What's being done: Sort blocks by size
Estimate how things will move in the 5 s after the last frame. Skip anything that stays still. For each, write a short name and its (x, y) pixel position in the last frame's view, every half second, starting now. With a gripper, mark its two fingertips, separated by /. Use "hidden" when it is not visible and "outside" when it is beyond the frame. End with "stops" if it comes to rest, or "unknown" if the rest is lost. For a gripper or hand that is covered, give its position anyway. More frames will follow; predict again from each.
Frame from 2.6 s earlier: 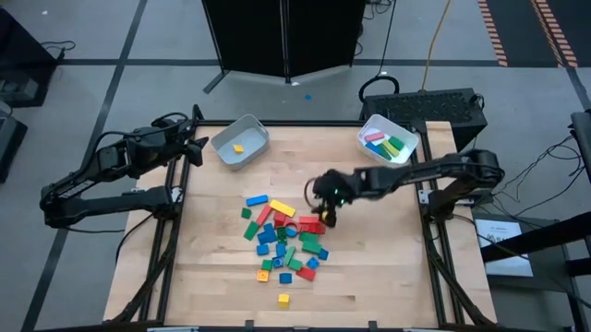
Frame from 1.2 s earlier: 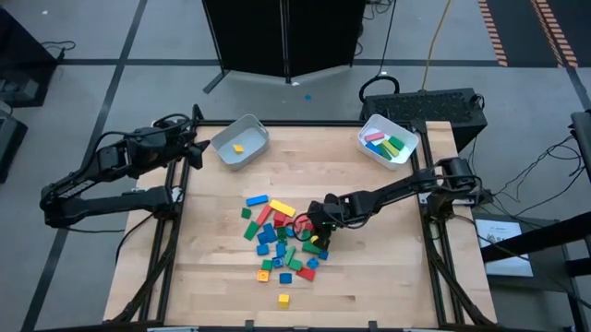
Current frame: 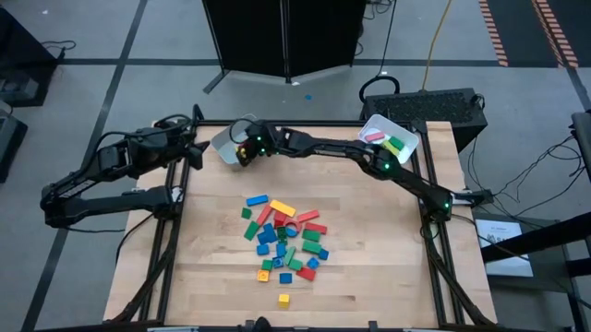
robot's left gripper: (197, 136)/(209, 143) (198, 141)/(210, 149) (221, 170)/(229, 178) (235, 187)/(244, 194) (223, 168)/(233, 176) (202, 146)/(212, 152) stops
robot's right gripper: (240, 145)/(245, 142) (239, 135)/(250, 130) (275, 117)/(280, 106) (296, 121)/(302, 110) (277, 174)/(275, 160) (242, 209)/(237, 198) (241, 216)/(238, 203) (246, 214)/(241, 201) (246, 217)/(240, 204) (246, 211)/(244, 207) (246, 208)/(246, 208)

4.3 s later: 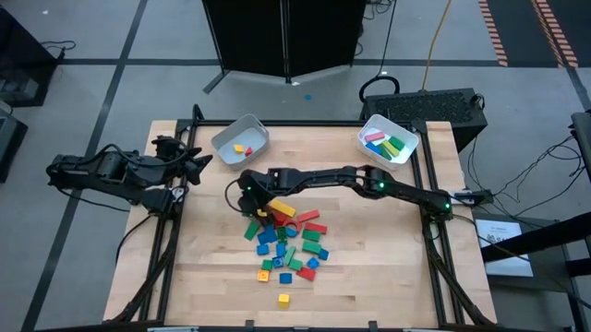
small green cube: (246, 213) (247, 212) hidden hidden hidden hidden (254, 140) stops
long blue block: hidden hidden (257, 200) (257, 200) (257, 200) (257, 200) (257, 200) (257, 200) (258, 195) (292, 159) (344, 117)
robot's right gripper: (246, 214)/(242, 206) (246, 209)/(246, 209) (241, 190)/(241, 190) (236, 138)/(236, 138) (237, 134)/(240, 127) (250, 202)/(248, 192) (250, 201)/(250, 187) (257, 205)/(256, 193) (259, 200)/(259, 196) (291, 146)/(292, 142) (349, 114)/(351, 110)

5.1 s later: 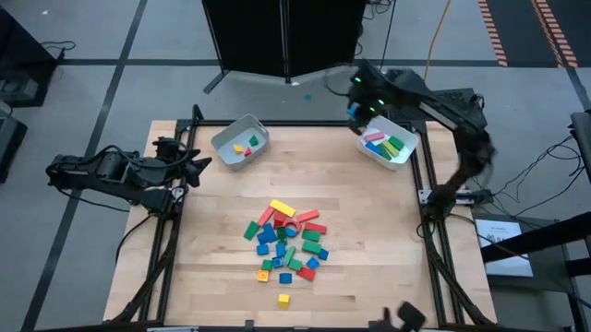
long blue block: (355, 109) (370, 132) (388, 145) (388, 145) (388, 145) (388, 145) (388, 145) (388, 145) hidden hidden hidden
long red block: (308, 216) (308, 216) (308, 216) (308, 216) (308, 216) (308, 211) (308, 203) (308, 196) (363, 135) (380, 134) (386, 149)
robot's right gripper: (356, 118)/(359, 115) (376, 138)/(380, 136) (364, 137)/(376, 133) (317, 195)/(318, 183) (311, 218)/(311, 204) (311, 217)/(311, 204) (312, 217)/(312, 212) (310, 197)/(311, 193) (363, 137)/(367, 134) (388, 138)/(392, 137) (394, 147)/(400, 147)

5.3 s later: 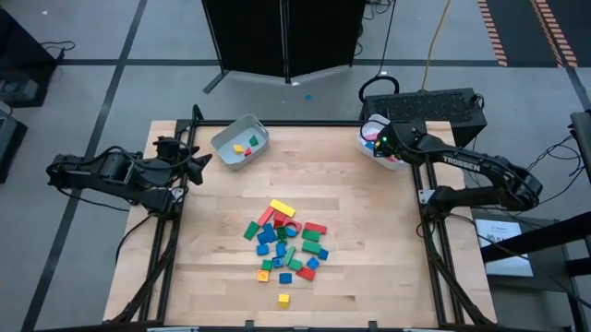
long red block: (315, 228) (315, 228) (315, 228) (314, 229) (314, 229) (313, 224) (319, 199) (362, 148) hidden hidden hidden
robot's right gripper: (387, 146)/(401, 146) (327, 177)/(331, 170) (321, 219)/(326, 210) (322, 232)/(326, 222) (320, 236)/(324, 225) (321, 229)/(321, 227) (324, 205)/(325, 203) (366, 157)/(368, 156) (397, 148)/(399, 147) (390, 154)/(399, 152) (337, 147)/(342, 142)

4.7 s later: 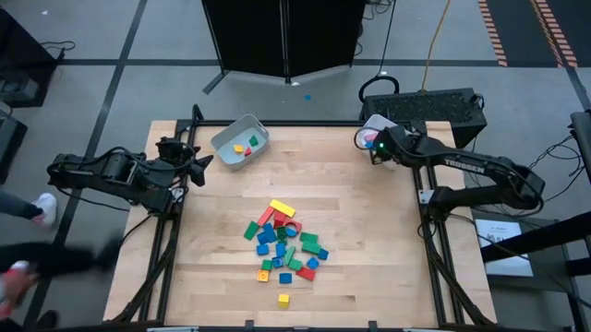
green rectangular block: (309, 237) (309, 237) (309, 237) (309, 237) (309, 237) (309, 237) hidden hidden hidden (322, 228) (322, 227)
robot's left gripper: (202, 149)/(213, 156) (201, 148)/(213, 155) (201, 146)/(213, 153) (204, 149)/(215, 157) (215, 152)/(223, 163) (213, 138)/(212, 153) (210, 135)/(211, 151) (207, 130)/(209, 145) (210, 131)/(213, 146) (203, 119)/(208, 132) (203, 115)/(210, 126)
robot's right gripper: (384, 148)/(394, 146) (330, 154)/(333, 149) (316, 189)/(317, 182) (301, 229)/(302, 222) (280, 208)/(280, 197) (299, 214)/(299, 204) (307, 249)/(307, 234) (305, 252)/(306, 238) (319, 244)/(320, 238) (295, 202)/(298, 196) (325, 130)/(330, 124)

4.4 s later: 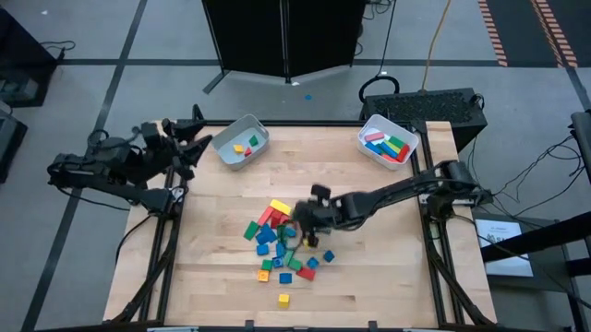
thick green block: hidden hidden hidden (372, 122) hidden hidden hidden (392, 142) stops
robot's left gripper: (205, 122)/(211, 135) (201, 114)/(209, 125) (221, 129)/(224, 145) (168, 88)/(184, 98) (219, 129)/(231, 138) (222, 118)/(235, 130) (221, 112)/(234, 123) (229, 120)/(239, 131) (235, 124)/(237, 135) (237, 126)/(239, 137) (243, 138)/(244, 150)
robot's right gripper: (298, 218)/(299, 212) (313, 146)/(318, 141) (400, 86)/(408, 83) (348, 128)/(354, 124) (390, 88)/(397, 85) (390, 123)/(396, 123) (389, 133)/(400, 132) (351, 130)/(361, 127) (331, 209)/(333, 199) (321, 234)/(324, 220) (320, 228)/(324, 219)

